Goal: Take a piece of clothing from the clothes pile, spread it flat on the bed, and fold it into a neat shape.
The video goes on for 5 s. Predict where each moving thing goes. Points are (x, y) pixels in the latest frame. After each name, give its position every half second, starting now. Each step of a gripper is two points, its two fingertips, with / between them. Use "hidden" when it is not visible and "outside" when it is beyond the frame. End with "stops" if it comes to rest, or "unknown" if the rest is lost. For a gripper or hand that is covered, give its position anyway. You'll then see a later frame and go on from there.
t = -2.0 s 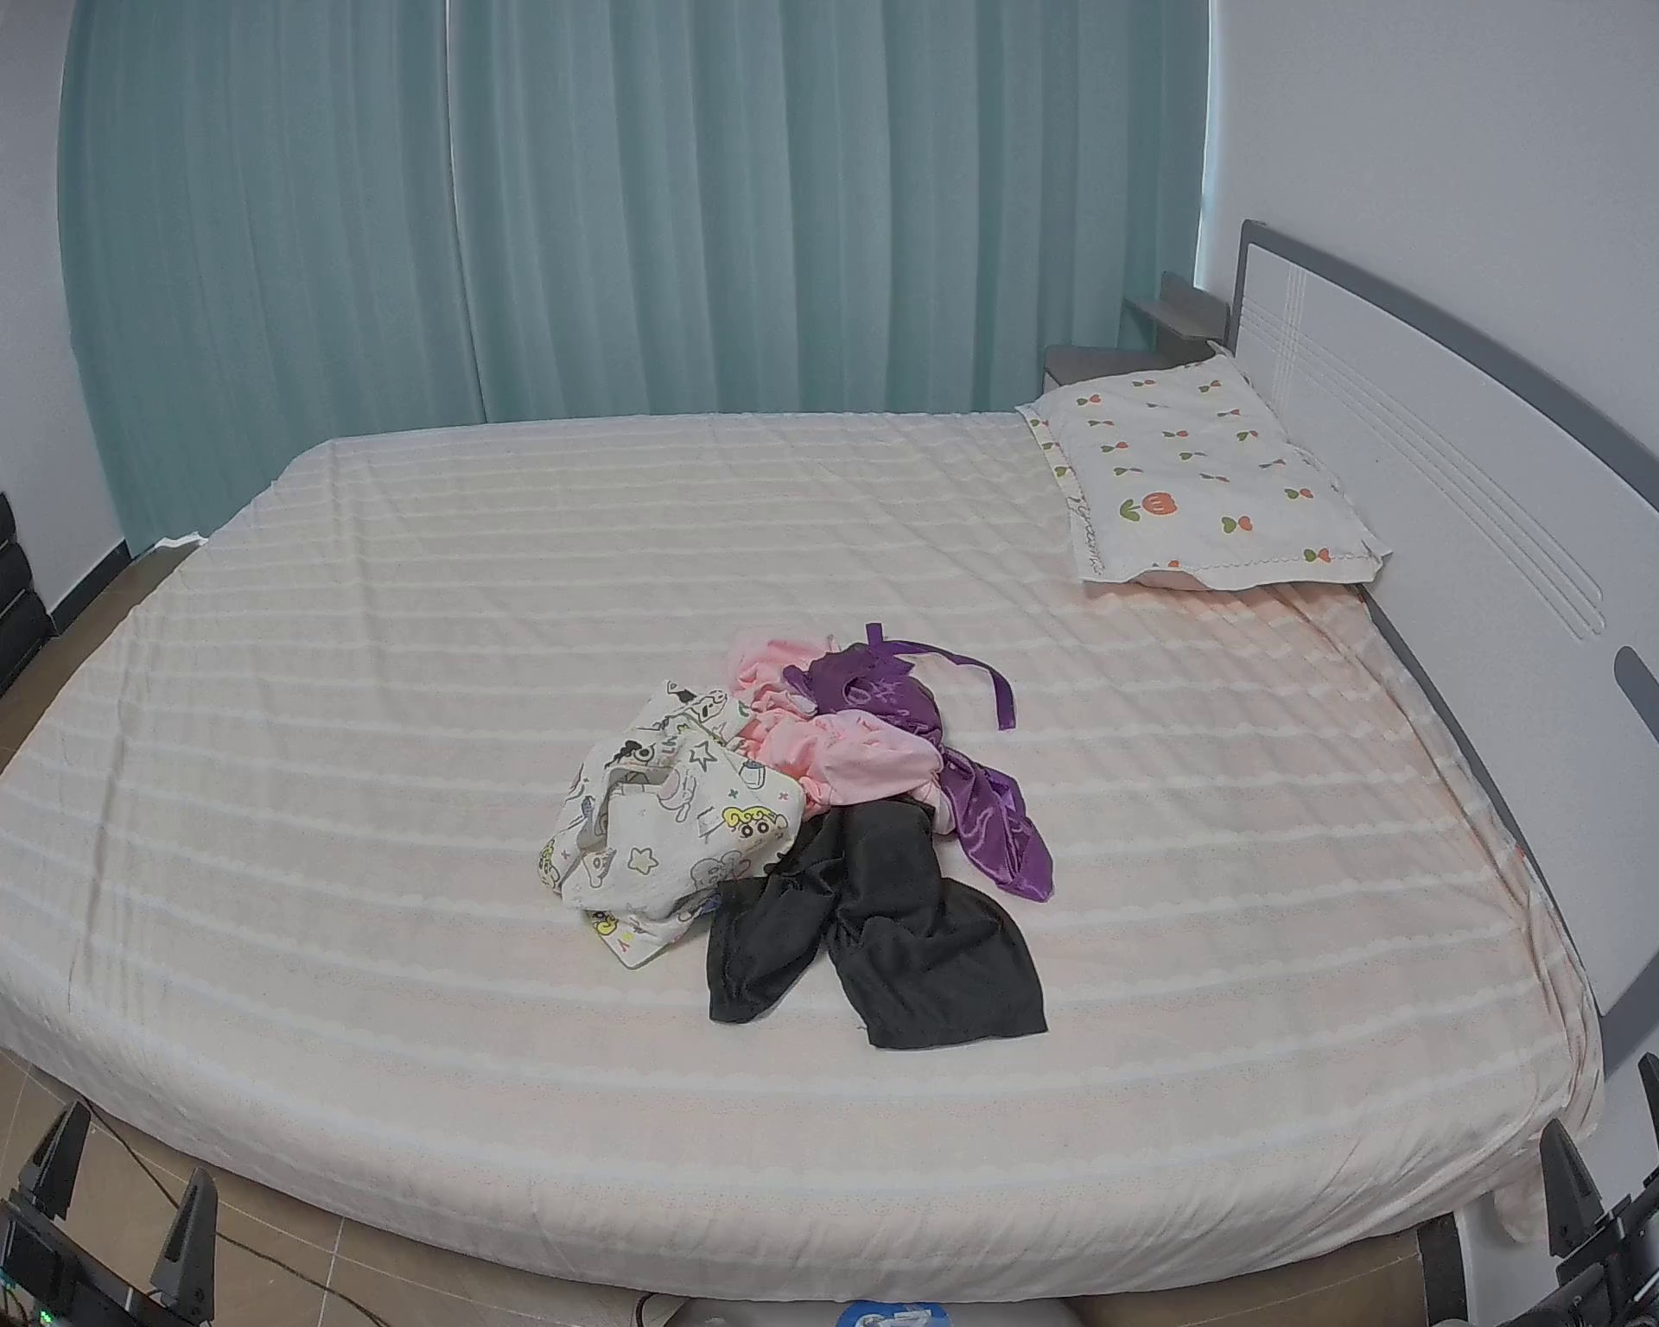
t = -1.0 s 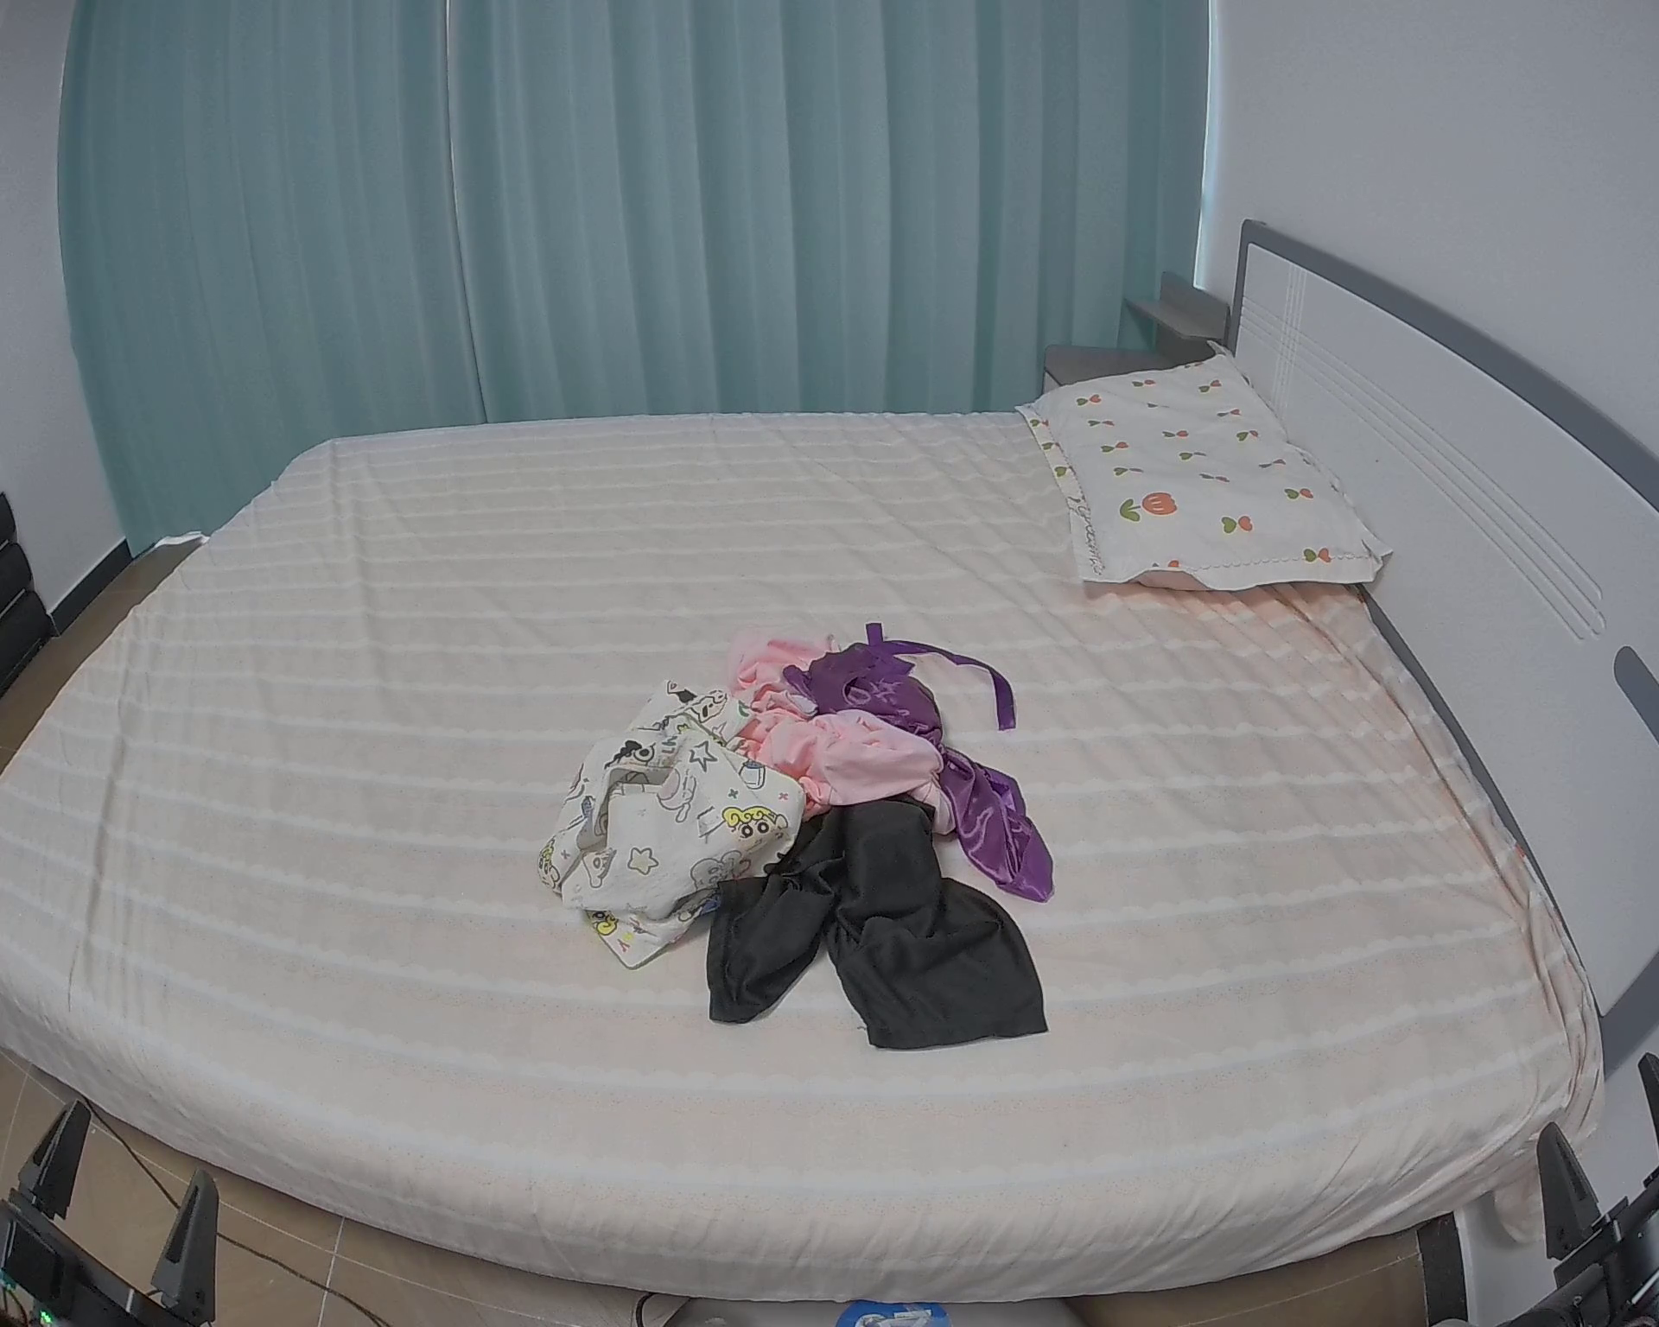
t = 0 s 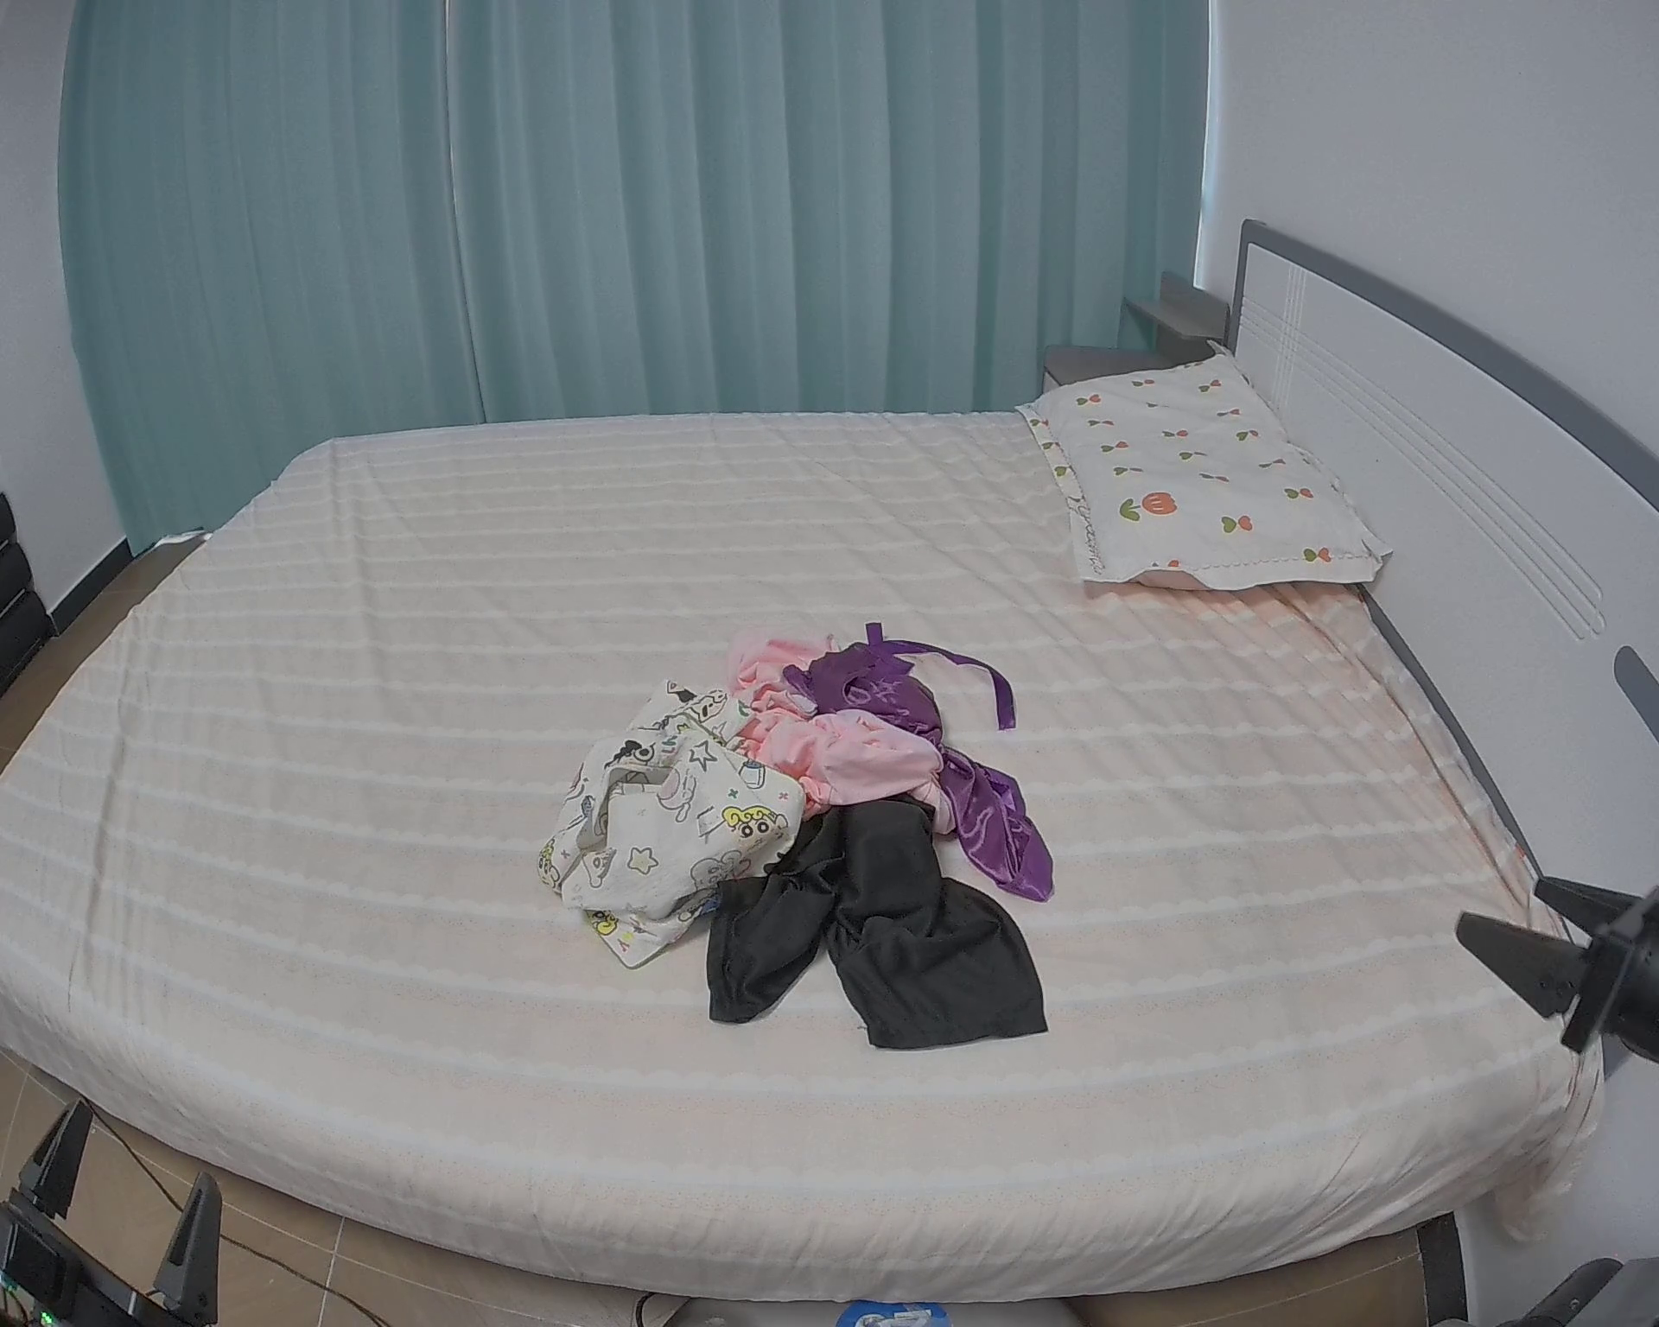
black T-shirt: (881, 928) (881, 928) (881, 928) (881, 928) (877, 926) (871, 921) (882, 918) (897, 920) (900, 920) (905, 921) (934, 927)
robot's left gripper: (85, 1106)/(206, 1176) (62, 1017)/(171, 1074) (127, 1041)/(244, 1102) (182, 1003)/(295, 1040) (237, 1021)/(352, 1053) (251, 998)/(369, 1026) (442, 1010)/(570, 1002) (633, 958)/(753, 926) (677, 973)/(788, 943) (754, 971)/(783, 962) (737, 940)/(744, 937)
robot's right gripper: (1448, 892)/(1523, 868) (1183, 825)/(1281, 852) (1033, 882)/(1135, 908) (977, 930)/(1078, 949) (895, 974)/(991, 984) (988, 960)/(996, 963) (1049, 973)/(1056, 976) (1072, 975)/(1078, 979) (1071, 979)/(1077, 983) (1073, 982)/(1079, 986) (1068, 923)/(1074, 928)

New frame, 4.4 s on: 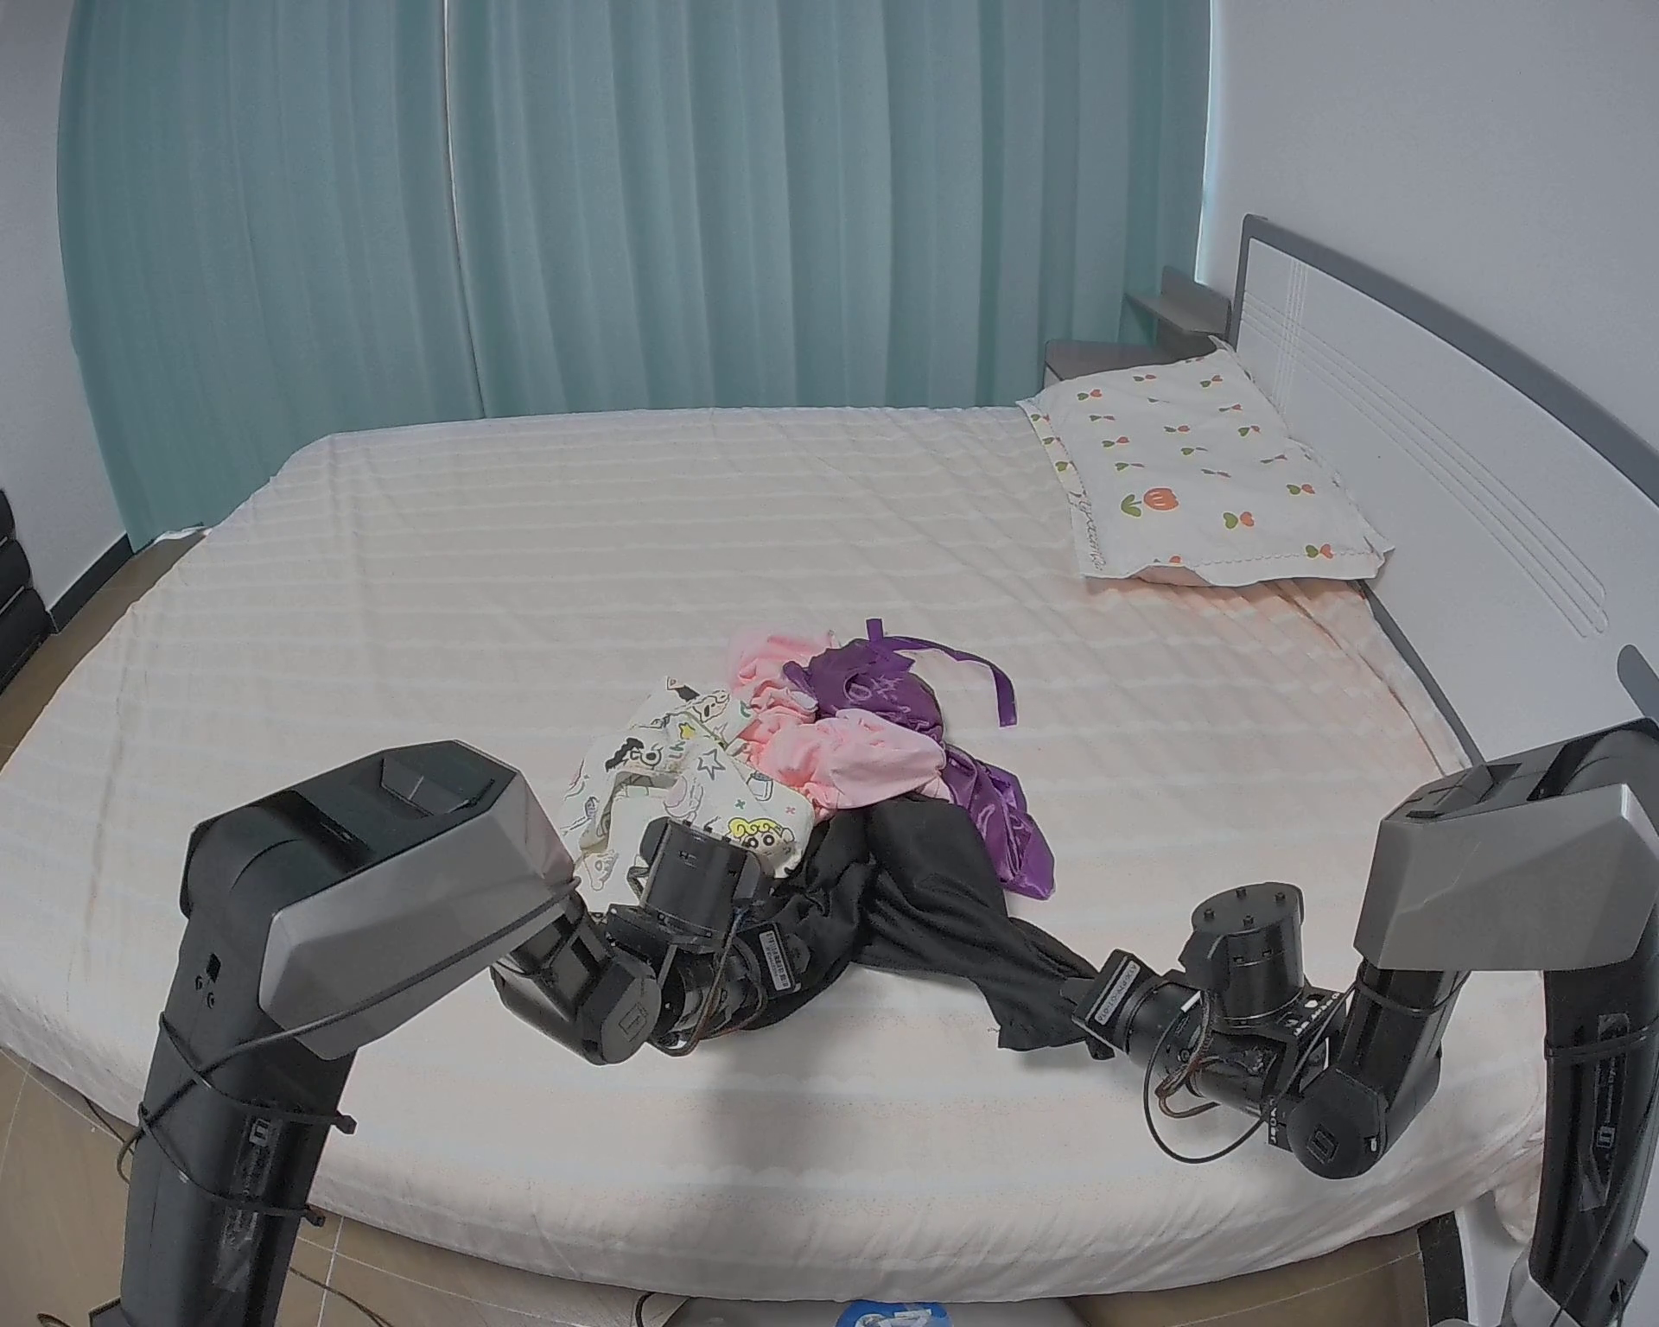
black T-shirt: (900, 920) (928, 926) (957, 932) (985, 938) (959, 990) (949, 990) (948, 984) (989, 972) (1003, 968) (992, 946) (977, 931)
robot's left gripper: (726, 975)/(797, 953) (743, 970)/(749, 967) (660, 735)/(667, 730) (534, 723)/(540, 716) (590, 822)/(595, 815) (586, 862)/(591, 856) (561, 853)/(565, 846) (554, 845)/(559, 838) (546, 833)/(551, 826) (541, 822)/(545, 815) (534, 813)/(539, 806)
robot's right gripper: (1072, 981)/(1078, 985) (1067, 944)/(1073, 949) (1124, 662)/(1128, 668) (1149, 618)/(1152, 624) (1121, 726)/(1125, 731) (1111, 760)/(1115, 765) (1129, 753)/(1133, 758) (1143, 735)/(1148, 740) (1137, 675)/(1142, 680) (1048, 651)/(1055, 655) (1050, 619)/(1056, 623)

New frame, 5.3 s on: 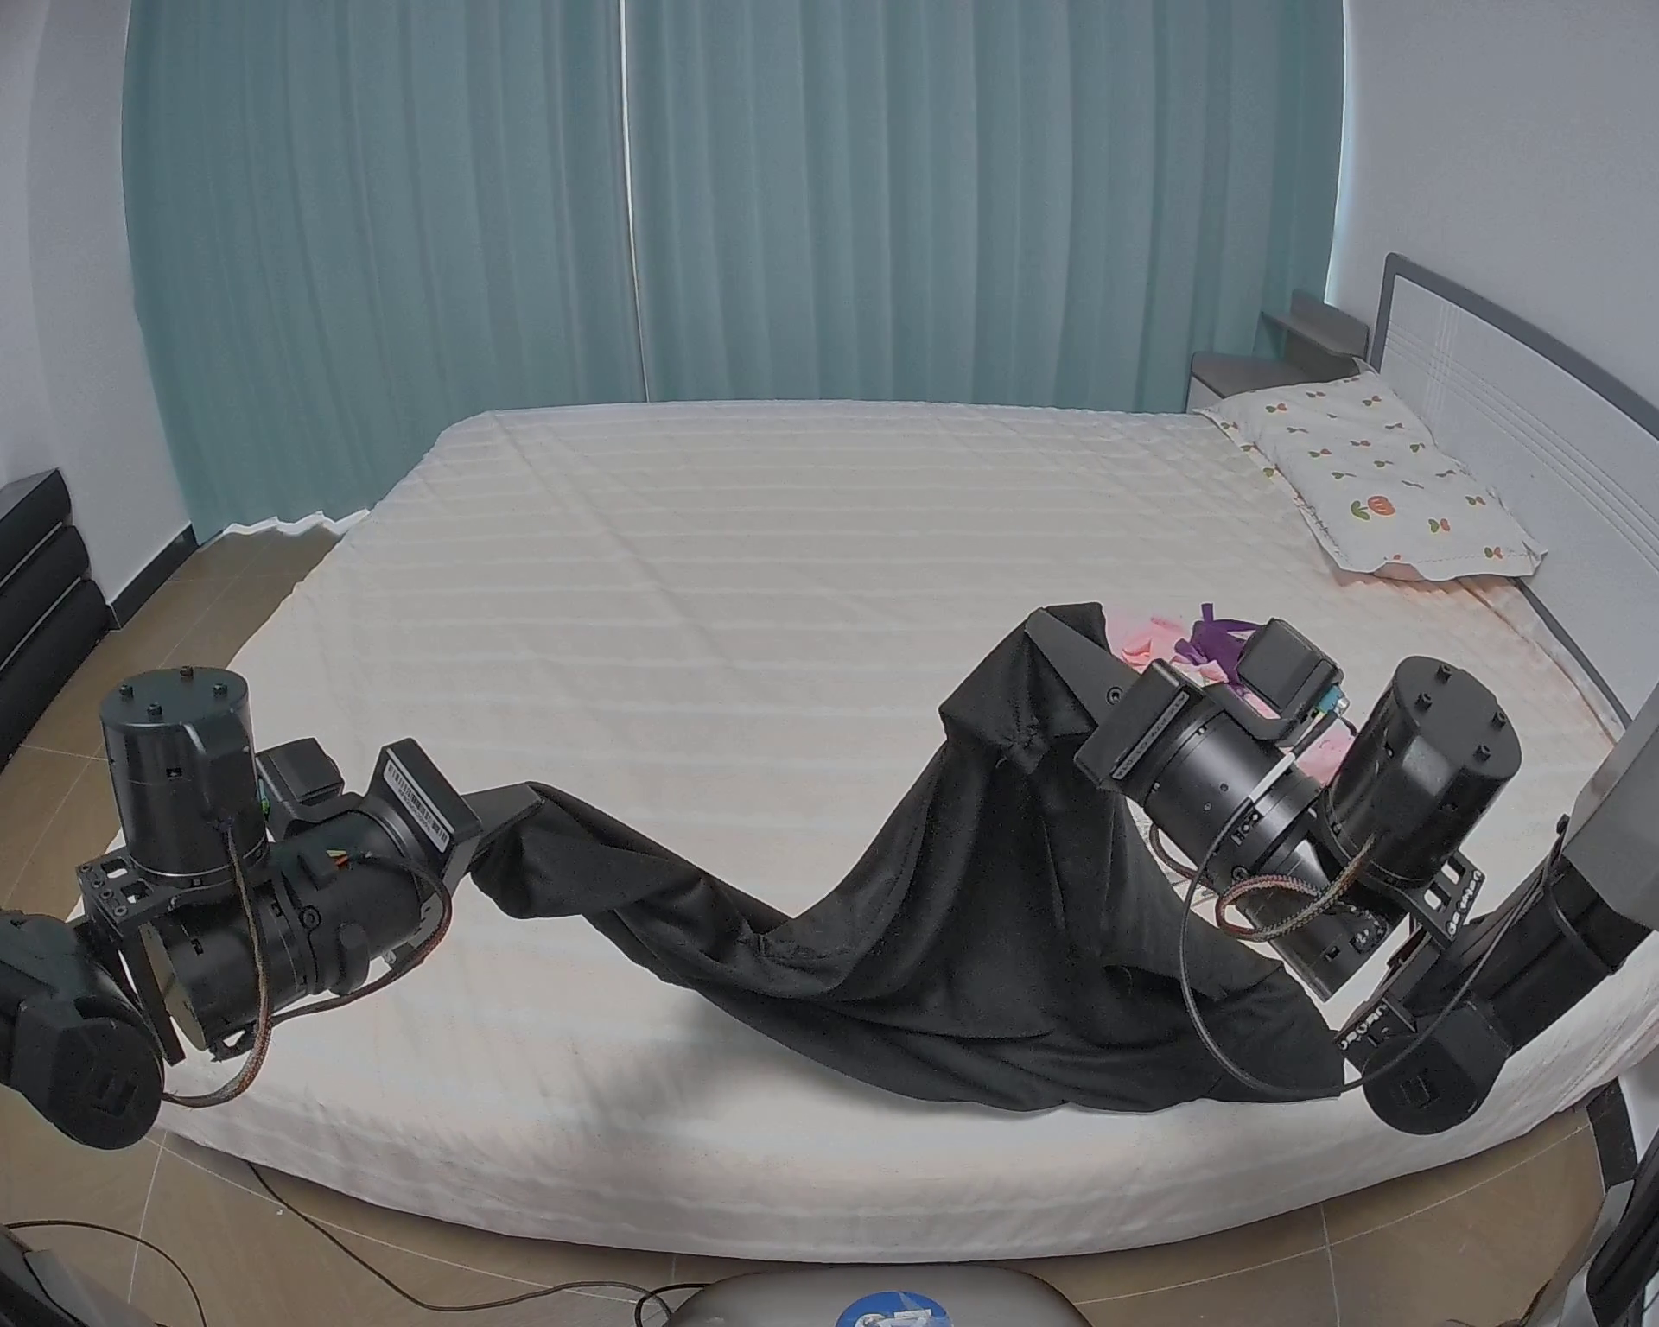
black T-shirt: (964, 928) (967, 931) (972, 938) (986, 954) (1009, 916) (1006, 842) (987, 848) (968, 918) (960, 977) (953, 1012) (949, 1017)
robot's left gripper: (529, 804)/(533, 797) (526, 801)/(530, 793) (538, 811)/(542, 804) (577, 845)/(581, 838) (530, 780)/(535, 771) (526, 623)/(531, 613) (635, 640)/(641, 632) (667, 711)/(675, 701) (613, 775)/(683, 678) (580, 835)/(648, 742) (574, 914)/(641, 817)
robot's right gripper: (1047, 614)/(1053, 618) (1062, 621)/(1068, 625) (1155, 638)/(1161, 642) (1235, 695)/(1239, 699) (1394, 628)/(1395, 633) (1407, 265)/(1410, 274) (1225, 391)/(1230, 397) (1177, 511)/(1182, 515) (1115, 600)/(1191, 654) (1134, 582)/(1201, 651) (1153, 658)/(1221, 729)

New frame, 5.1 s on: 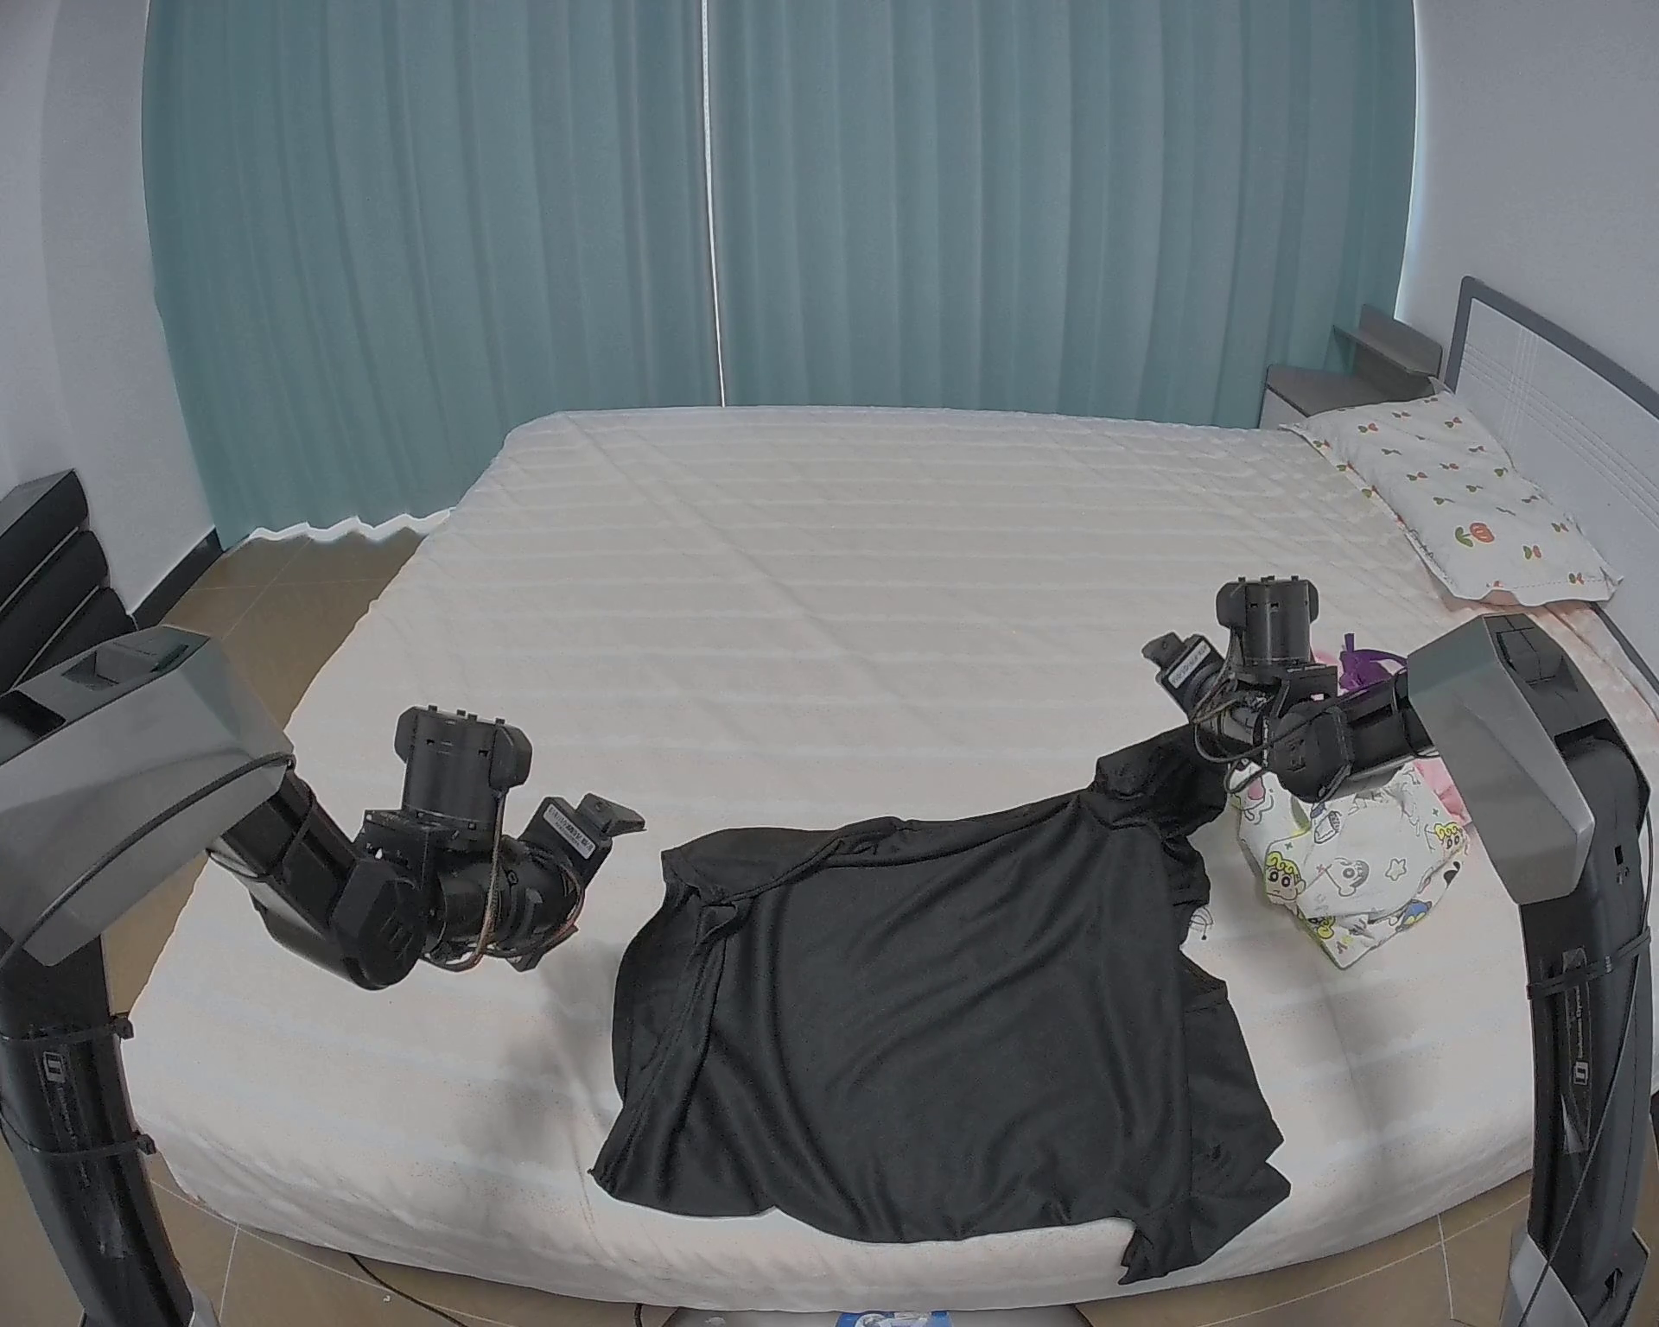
black T-shirt: (949, 1016) (949, 1013) (949, 1017) (949, 1019) (949, 1019) (949, 1019) (949, 1019) (942, 1019) (927, 1021) (920, 1021) (913, 1021)
robot's left gripper: (576, 929)/(641, 830) (585, 947)/(645, 842) (585, 962)/(646, 858) (578, 1017)/(653, 926) (574, 1104)/(674, 1041) (577, 1162)/(697, 1133) (601, 1152)/(613, 1150) (512, 1138)/(518, 1136) (415, 1125)/(421, 1124) (405, 1114)/(411, 1113) (416, 1109)/(422, 1108)
robot's right gripper: (1161, 626)/(1220, 706) (1160, 629)/(1210, 715) (1176, 637)/(1220, 728) (1183, 756)/(1248, 832) (1208, 852)/(1279, 907) (1218, 929)/(1292, 973) (1212, 947)/(1287, 989) (1212, 952)/(1287, 993) (1204, 984)/(1279, 1022) (1177, 1049)/(1257, 1079) (1151, 1070)/(1231, 1090)

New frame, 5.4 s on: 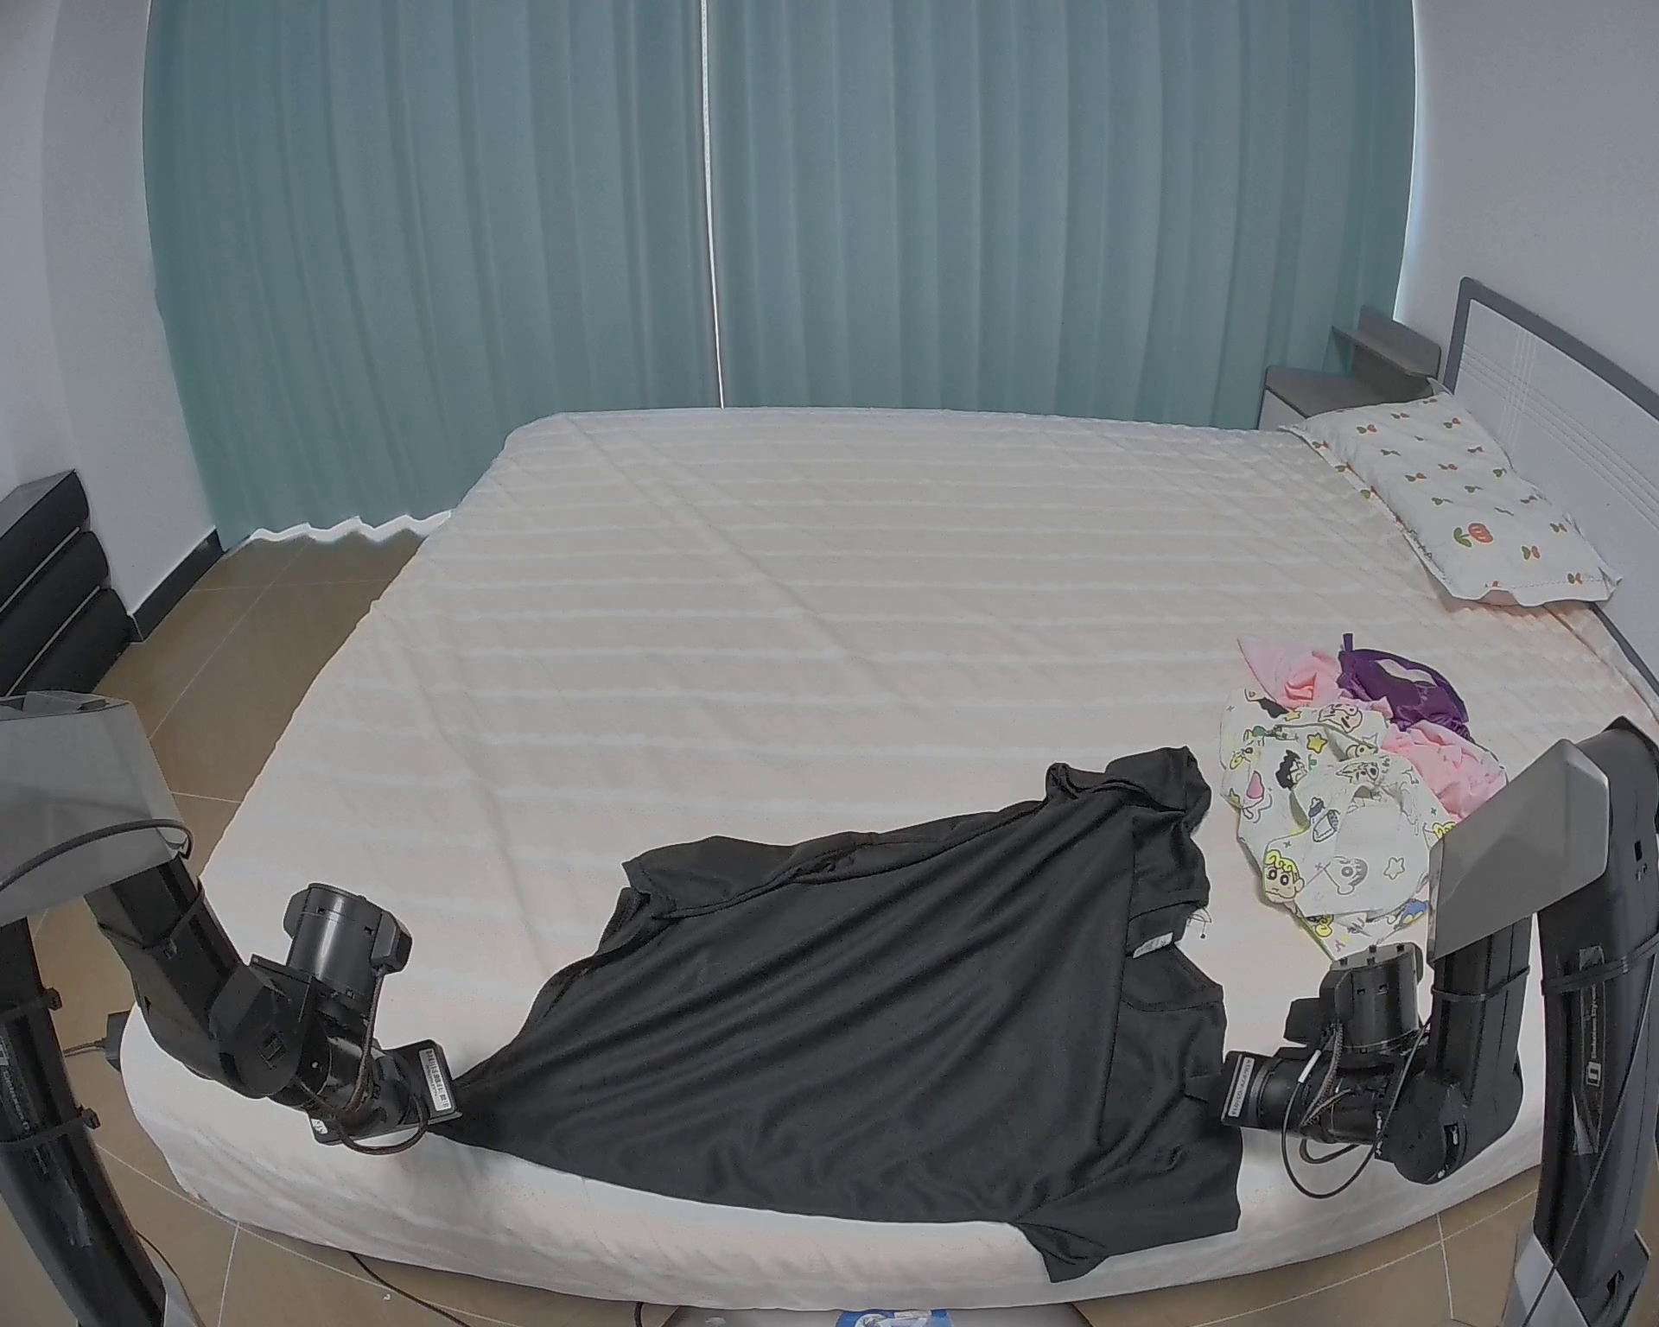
black T-shirt: (907, 1021) (925, 1024) (931, 1036) (937, 1047) (938, 1050) (937, 1034) (938, 1015) (901, 1013) (872, 1019) (847, 1025) (842, 1026)
robot's left gripper: (420, 1110)/(426, 1108) (417, 1146)/(424, 1145) (434, 1204)/(441, 1204) (410, 1205)/(532, 1205) (445, 1136)/(562, 1101) (450, 1130)/(566, 1091) (455, 1132)/(571, 1092) (475, 1119)/(585, 1064) (510, 977)/(601, 897) (538, 887)/(616, 813) (522, 917)/(596, 845)
robot's right gripper: (1200, 1083)/(1206, 1084) (1275, 1123)/(1280, 1122) (1310, 1124)/(1314, 1124) (1288, 1098)/(1369, 1096) (1319, 960)/(1390, 989) (1316, 952)/(1387, 980) (1308, 960)/(1380, 987) (1301, 964)/(1374, 990) (1289, 966)/(1362, 993) (1281, 967)/(1354, 995) (1269, 972)/(1345, 998)

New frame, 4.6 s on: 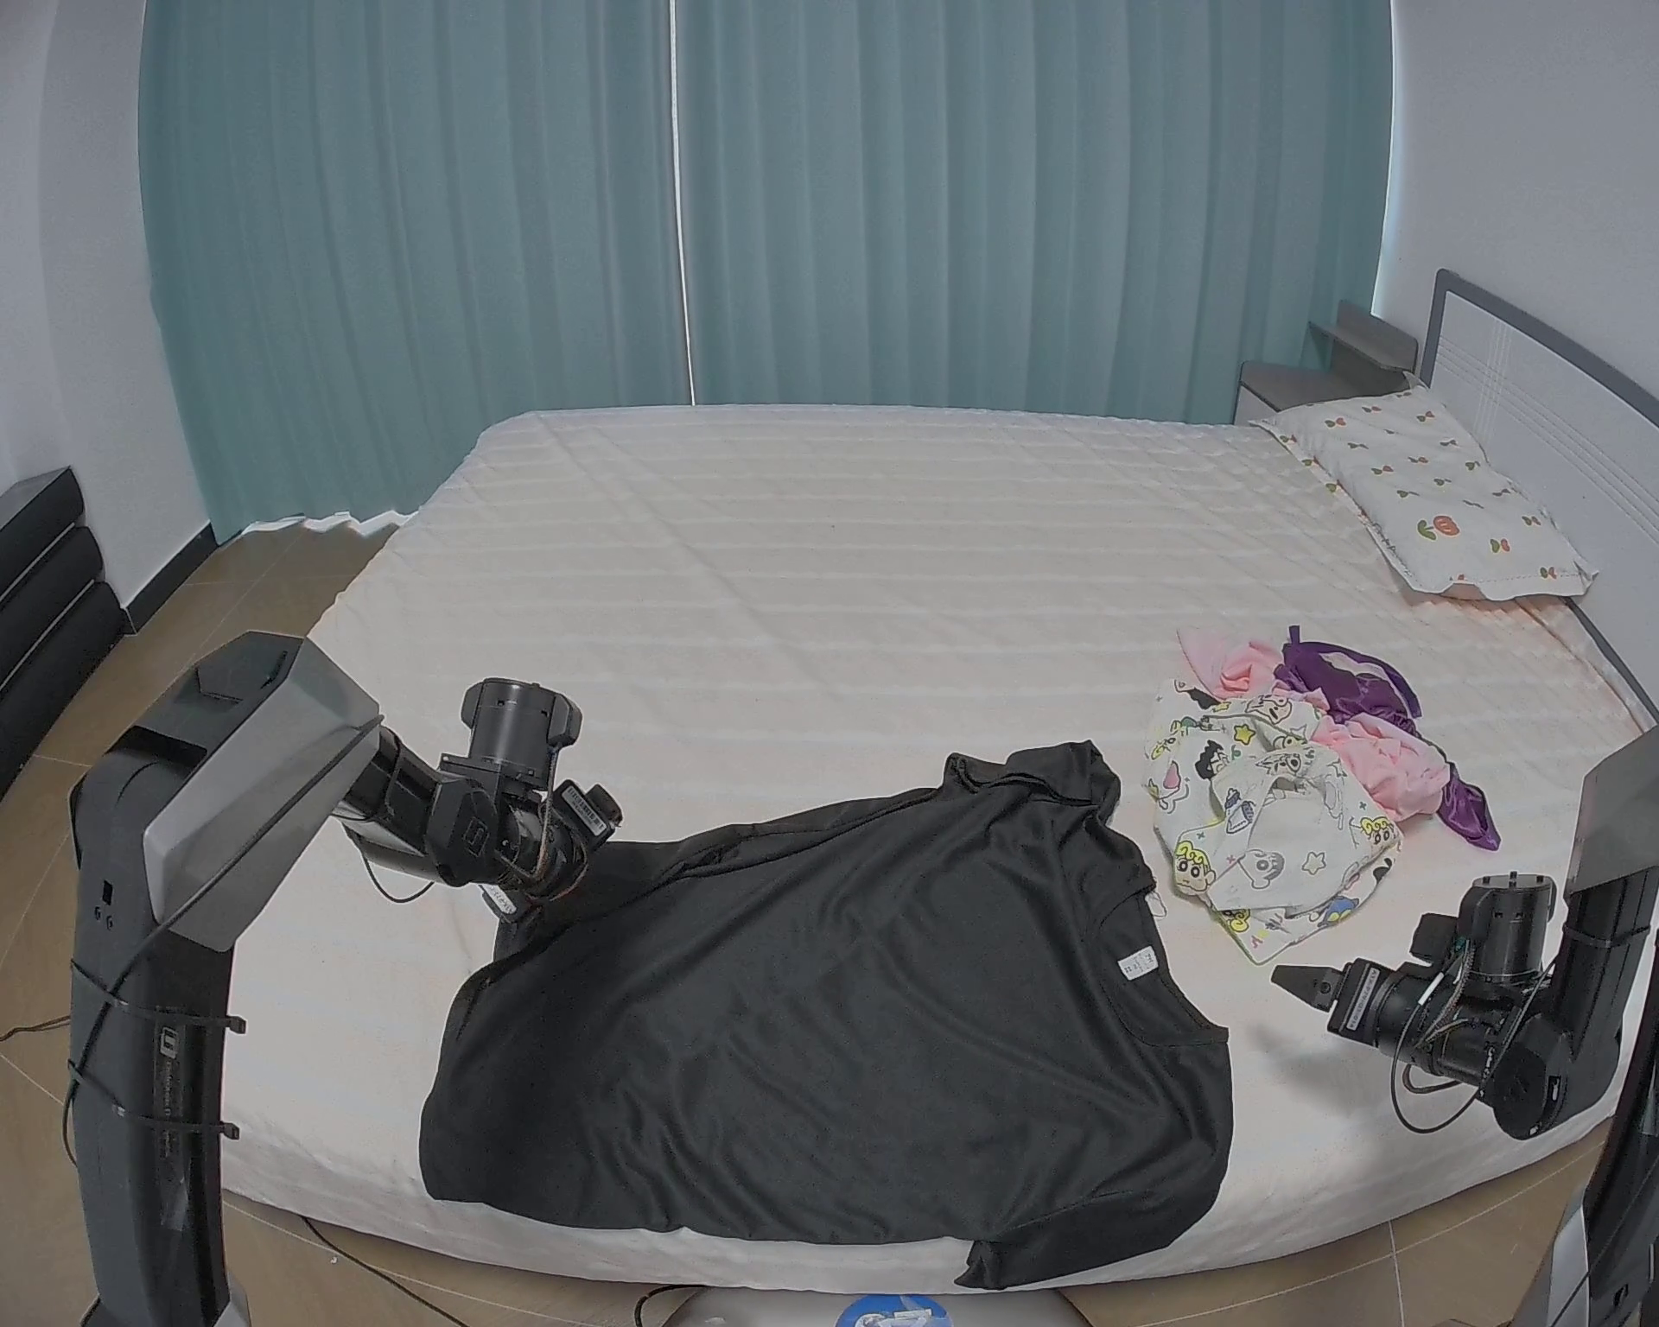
black T-shirt: (842, 1026) (842, 1026) (840, 1023) (827, 1008) stops
robot's left gripper: (530, 896)/(606, 822) (527, 917)/(601, 845) (557, 859)/(561, 855) (508, 782)/(510, 777) (484, 749)/(486, 744) (465, 807)/(502, 719) (439, 789)/(460, 690) (448, 801)/(467, 701) stops
robot's right gripper: (1279, 969)/(1352, 997) (1267, 976)/(1343, 1002) (1265, 984)/(1341, 1010) (1264, 985)/(1340, 1011) (1264, 981)/(1338, 1010) (1245, 966)/(1315, 1004) (1176, 935)/(1250, 971) (1115, 902)/(1195, 936) (1137, 920)/(1156, 928) (1172, 918)/(1176, 920) (1207, 923)/(1211, 925)

